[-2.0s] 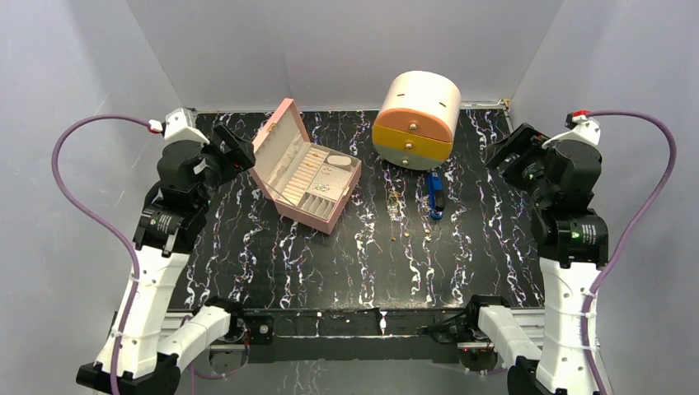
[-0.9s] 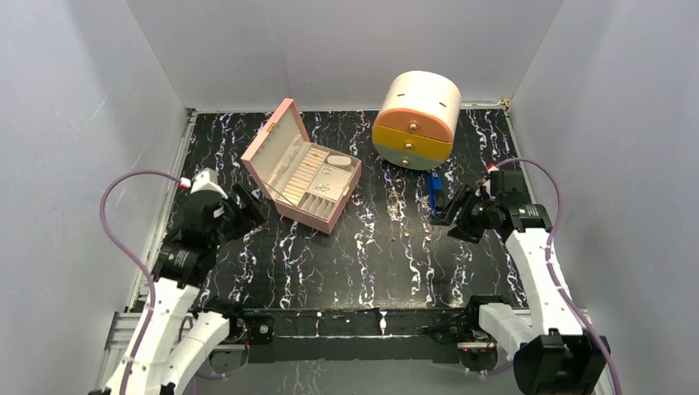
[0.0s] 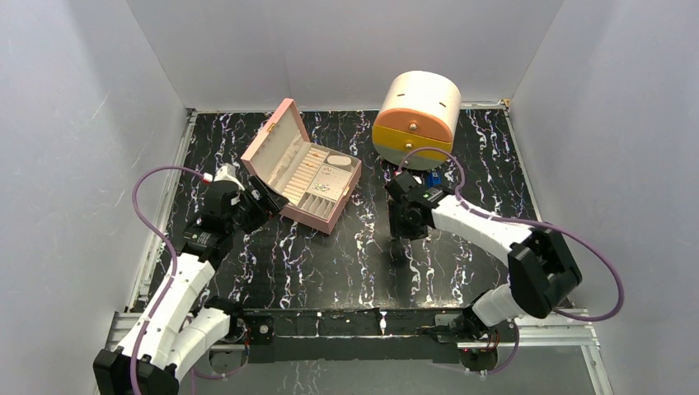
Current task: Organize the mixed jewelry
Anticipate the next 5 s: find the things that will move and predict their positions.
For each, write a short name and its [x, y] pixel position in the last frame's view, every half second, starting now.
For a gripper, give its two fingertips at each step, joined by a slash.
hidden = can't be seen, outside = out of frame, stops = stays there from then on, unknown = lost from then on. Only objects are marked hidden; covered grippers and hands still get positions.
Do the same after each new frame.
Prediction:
robot's right gripper: [396, 238]/[410, 238] [388, 241]/[401, 242] [391, 240]/[400, 241] [396, 243]/[401, 244] [396, 241]/[399, 242] [397, 239]/[397, 239] [391, 232]/[400, 232] [396, 232]/[402, 232] [399, 233]/[399, 233] [394, 231]/[394, 231] [378, 226]/[378, 226]

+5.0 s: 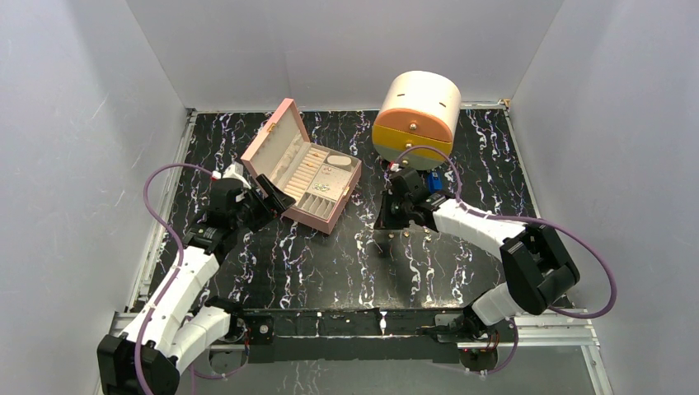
small gold jewelry piece: [391, 236] [391, 236] [391, 236] [391, 236] [391, 236] [391, 236] [391, 236] [389, 236] [379, 239] [358, 230] [354, 209]
robot's left gripper: [275, 214]/[294, 199] [276, 213]/[294, 198] [276, 214]/[295, 199] [276, 214]/[295, 200] [276, 214]/[295, 200] [275, 214]/[295, 200] [276, 215]/[295, 200] [276, 215]/[295, 200] [276, 215]/[296, 200] [301, 215]/[315, 204] [320, 210]/[332, 200]
robot's right gripper: [376, 226]/[376, 226] [391, 233]/[400, 234] [388, 230]/[397, 230] [391, 229]/[394, 229] [392, 230]/[396, 230] [391, 234]/[395, 234] [393, 234]/[394, 234] [391, 235]/[391, 235] [380, 238]/[380, 238] [359, 229]/[359, 229] [352, 203]/[352, 203]

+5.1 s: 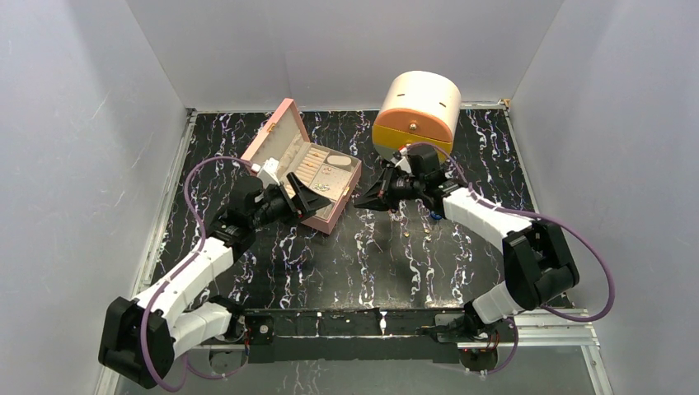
small gold jewelry piece: [354, 206] [369, 283] stops
robot's left gripper: [316, 211]/[330, 200] [298, 222]/[317, 211] [291, 225]/[311, 213] stops
robot's right gripper: [354, 204]/[354, 204] [359, 254]/[369, 254] [366, 283]/[379, 279] [368, 283]/[373, 282] [368, 283]/[372, 282] [369, 283]/[369, 283] [368, 283]/[369, 283] [366, 284]/[373, 282] [363, 281]/[372, 279] stops

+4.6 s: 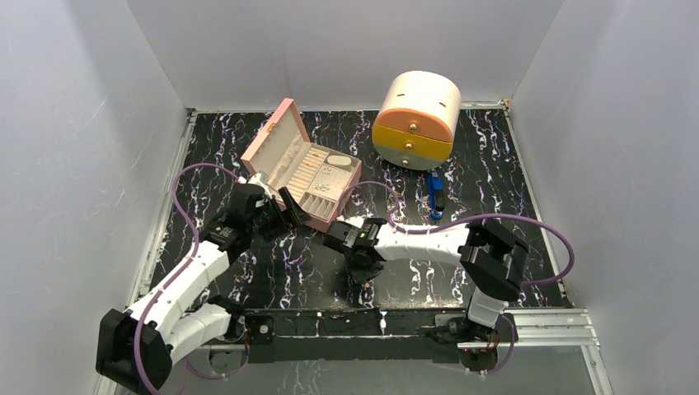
small gold jewelry piece: [368, 286] [368, 286] [368, 286] [365, 282] [363, 263] [366, 243] [371, 221] [375, 203] [376, 191] [377, 180] [378, 180]
robot's left gripper: [290, 228]/[311, 217] [290, 228]/[311, 217] [290, 229]/[310, 218] [289, 228]/[310, 217] [289, 227]/[310, 216] [305, 222]/[321, 215] [331, 212]/[343, 215] [356, 180]/[360, 189] [370, 171]/[371, 180] [379, 177]/[379, 186] [379, 178]/[379, 184]
robot's right gripper: [362, 280]/[366, 279] [365, 280]/[367, 279] [366, 280]/[366, 280] [367, 282]/[367, 282] [364, 263]/[364, 263] [368, 242]/[368, 242] [371, 219]/[371, 219] [378, 192]/[378, 192] [379, 177]/[379, 177] stops

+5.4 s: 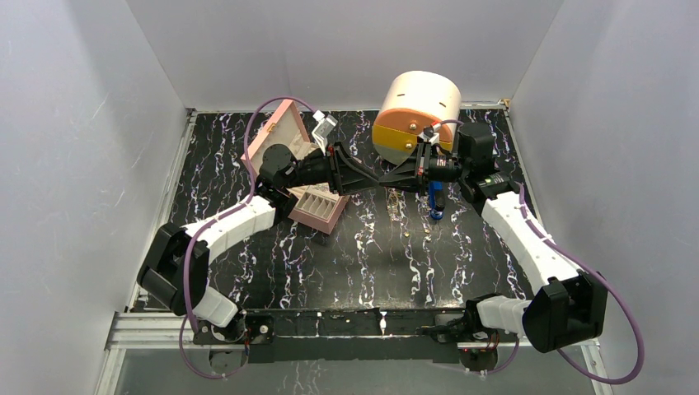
small gold jewelry piece: [378, 181] [378, 181] [378, 181] [378, 182] [378, 183] hidden hidden hidden hidden hidden [320, 175]
robot's left gripper: [380, 179]/[380, 183] [381, 180]/[381, 183] [381, 180]/[381, 182] [380, 181]/[380, 183] [374, 179]/[376, 180] [349, 177]/[352, 178] [334, 176]/[338, 177] [321, 169]/[325, 170] [321, 181]/[325, 181] [324, 184]/[328, 184] [320, 177]/[324, 177]
robot's right gripper: [379, 180]/[379, 180] [379, 178]/[379, 178] [379, 177]/[379, 177] [380, 169]/[381, 179] [389, 173]/[393, 186] [402, 189]/[411, 199] [413, 199]/[426, 207] [413, 208]/[425, 217] stops

